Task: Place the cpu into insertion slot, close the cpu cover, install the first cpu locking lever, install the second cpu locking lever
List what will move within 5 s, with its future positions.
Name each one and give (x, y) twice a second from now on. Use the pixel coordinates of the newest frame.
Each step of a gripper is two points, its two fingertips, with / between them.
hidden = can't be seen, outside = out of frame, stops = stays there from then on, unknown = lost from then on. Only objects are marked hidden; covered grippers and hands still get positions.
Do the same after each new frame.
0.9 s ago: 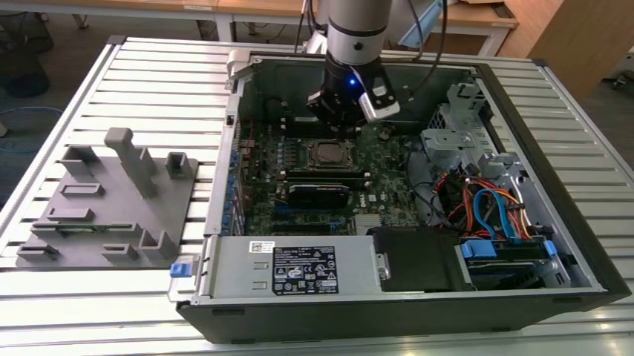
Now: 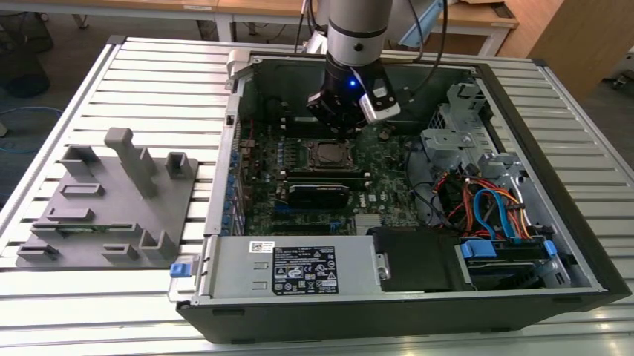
gripper: (340, 147)/(340, 147) (340, 147)/(340, 147) (339, 147)/(339, 147) (339, 149)/(339, 149) (340, 153)/(340, 153) (340, 156)/(340, 156) (340, 157)/(340, 157) (341, 155)/(341, 155) (341, 154)/(341, 154) (342, 158)/(341, 158) (342, 162)/(342, 162)

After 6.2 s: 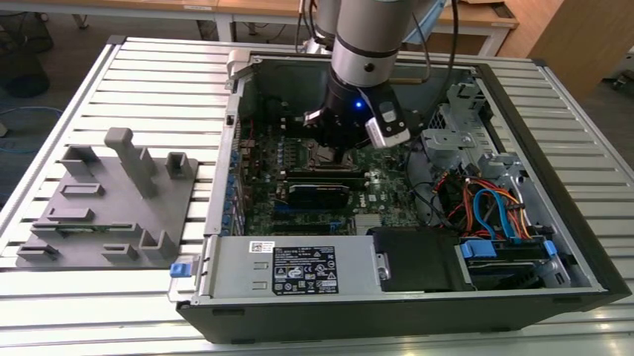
gripper: (336, 167)/(336, 167) (331, 168)/(331, 168) (325, 168)/(325, 168) (321, 168)/(321, 168) (319, 170)/(319, 170) (318, 172)/(318, 172) (315, 173)/(315, 173) stops

